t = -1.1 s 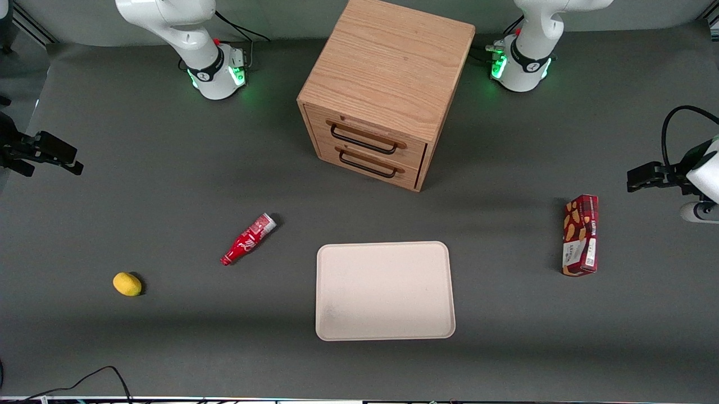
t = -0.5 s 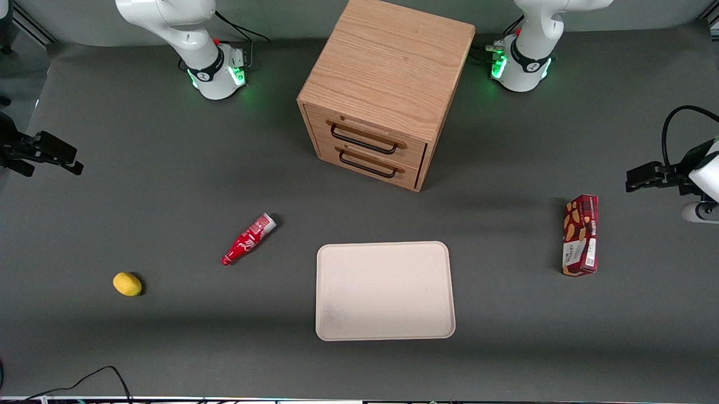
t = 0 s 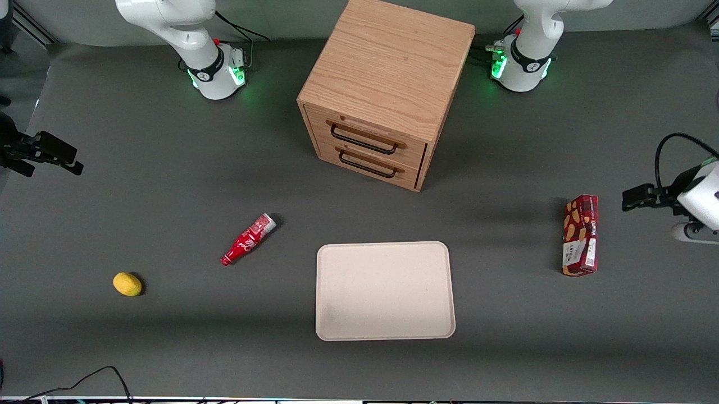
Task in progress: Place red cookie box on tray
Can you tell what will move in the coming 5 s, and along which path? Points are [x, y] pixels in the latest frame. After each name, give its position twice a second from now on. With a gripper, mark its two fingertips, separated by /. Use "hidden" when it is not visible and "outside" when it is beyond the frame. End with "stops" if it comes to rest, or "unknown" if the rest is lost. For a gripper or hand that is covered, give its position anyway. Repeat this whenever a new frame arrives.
red cookie box: [580, 235] [580, 235] [580, 235] [580, 235] [580, 235] [582, 235] [602, 221] [551, 231] [500, 241] [449, 250] [440, 264]
gripper: [625, 207]/[672, 211] [597, 236]/[636, 240] [578, 239]/[612, 243] [571, 241]/[605, 246] [575, 243]/[597, 246] [584, 245]/[586, 245] [603, 233]/[607, 234] [655, 196]/[659, 197] [537, 216]/[541, 216] [449, 264]/[452, 264] [428, 288]/[431, 288]

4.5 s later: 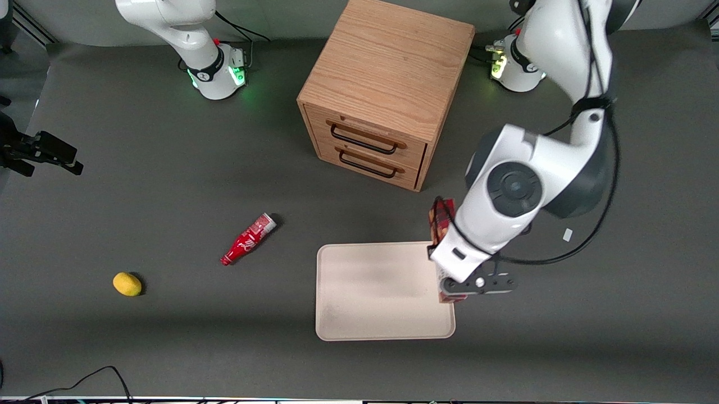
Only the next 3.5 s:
red cookie box: [449, 250] [440, 264] [431, 278] stops
gripper: [449, 264]/[452, 264] [428, 288]/[431, 288] [430, 292]/[432, 292] [425, 295]/[438, 295] [423, 288]/[458, 287] [500, 262]/[544, 261] [595, 215]/[642, 215] [624, 166]/[672, 170]

